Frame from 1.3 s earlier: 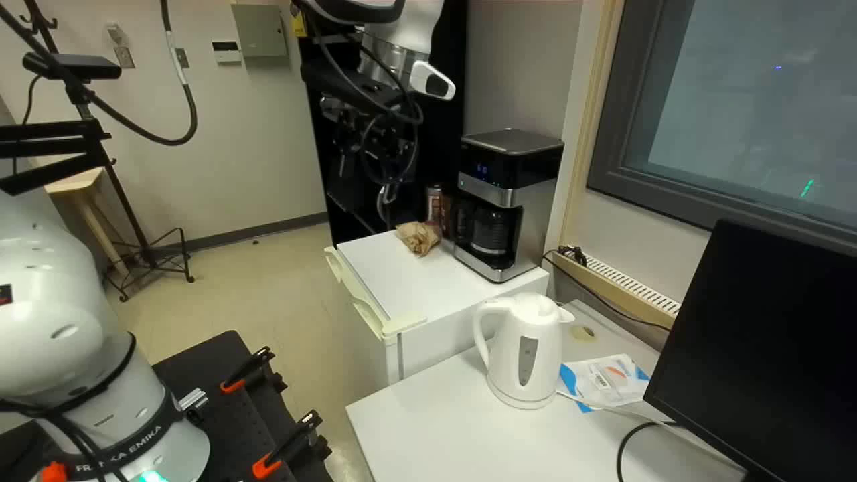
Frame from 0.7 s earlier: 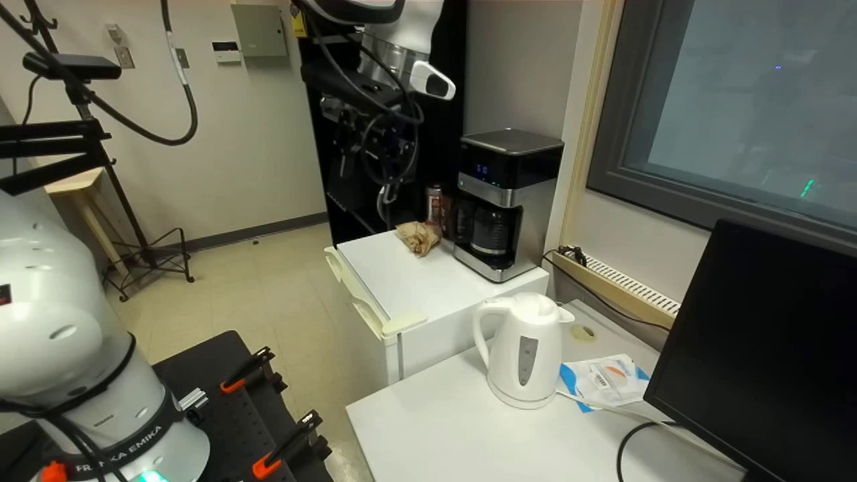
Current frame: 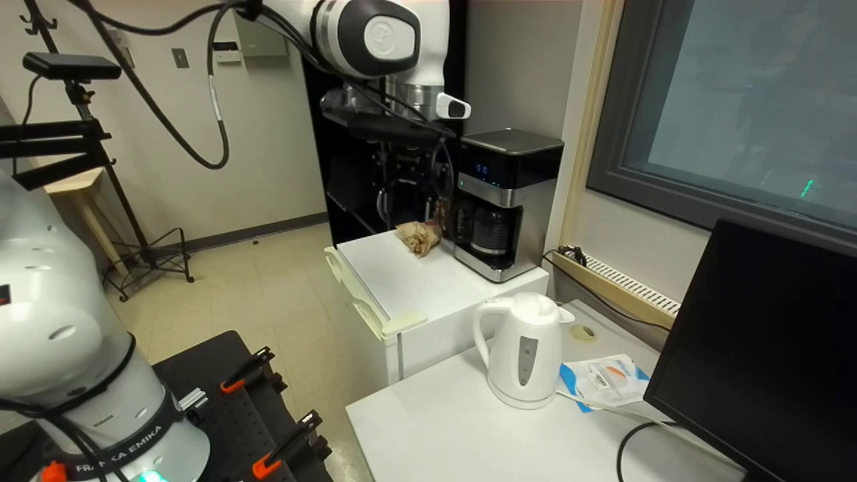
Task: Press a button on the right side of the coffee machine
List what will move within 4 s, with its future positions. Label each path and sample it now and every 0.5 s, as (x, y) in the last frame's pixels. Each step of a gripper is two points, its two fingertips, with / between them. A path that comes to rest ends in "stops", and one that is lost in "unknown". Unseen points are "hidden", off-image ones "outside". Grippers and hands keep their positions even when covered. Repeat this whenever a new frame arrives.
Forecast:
black robot gripper: (419, 221)/(424, 221) (440, 224)/(445, 223) (470, 214)/(474, 212) (476, 206)/(480, 204) (482, 199)/(486, 196) (487, 195)/(491, 192) (489, 194)/(493, 191) (485, 195)/(489, 193) (482, 197)/(486, 194)

